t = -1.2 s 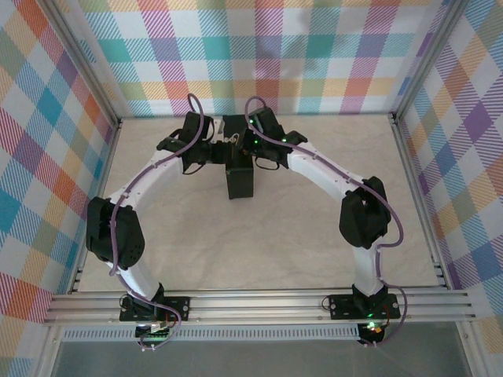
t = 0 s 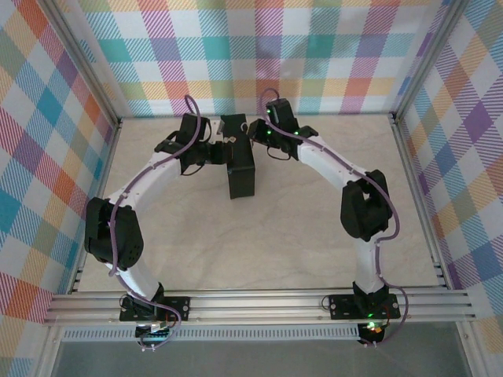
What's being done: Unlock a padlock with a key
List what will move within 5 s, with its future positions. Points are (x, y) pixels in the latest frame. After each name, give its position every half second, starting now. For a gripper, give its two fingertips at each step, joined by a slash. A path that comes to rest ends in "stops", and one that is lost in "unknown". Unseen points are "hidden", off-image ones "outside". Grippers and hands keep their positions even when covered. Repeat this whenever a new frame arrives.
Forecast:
Starry Night tin box: (238, 156) (238, 156) (238, 156) (238, 156) (238, 156) (238, 156) (240, 156) (244, 156) (247, 156) (250, 161) (251, 166)
small black padlock: (249, 130) (312, 156) (325, 182) (325, 183) (325, 183) hidden hidden hidden (325, 183) hidden hidden
silver keys on a ring: (251, 142) (311, 166) (323, 191) (323, 194) (323, 194) (323, 194) (323, 194) (323, 194) (323, 194) hidden hidden
robot's left gripper: (224, 151)/(231, 152) (218, 144)/(230, 146) (213, 141)/(226, 143) (192, 139)/(206, 138) (187, 143)/(202, 140) (188, 147)/(203, 144) (188, 149)/(203, 146) (188, 150)/(203, 148) (194, 154)/(209, 153) (218, 164)/(232, 163) (219, 162)/(232, 160)
robot's right gripper: (255, 127)/(260, 129) (319, 158)/(323, 161) (326, 171)/(341, 179) (270, 147)/(295, 147) (239, 154)/(264, 151) (232, 158)/(258, 154) (224, 157)/(250, 153) (226, 159)/(249, 155) (244, 157)/(262, 161) (259, 167)/(271, 176) (264, 178)/(278, 191)

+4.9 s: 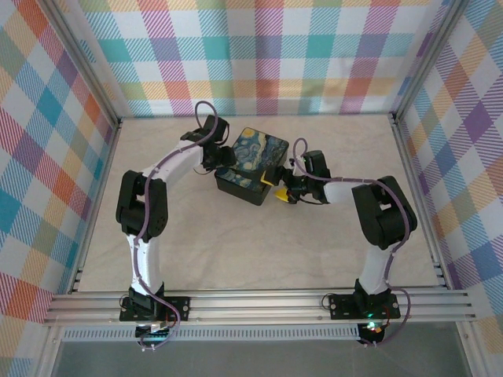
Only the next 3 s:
Starry Night tin box: (251, 166) (251, 166) (254, 165) (256, 163) (246, 169) (236, 175) (226, 181)
robot's left gripper: (219, 162)/(232, 161) (214, 159)/(230, 158) (236, 178)/(253, 173) (231, 178)/(247, 170) (190, 171)/(206, 164) (155, 163)/(182, 157) (151, 191)/(178, 190)
robot's right gripper: (264, 178)/(277, 190) (272, 171)/(290, 181) (295, 160)/(316, 168) (297, 168)/(319, 173) (295, 158)/(317, 163) (334, 167)/(359, 173) (340, 185)/(366, 188)

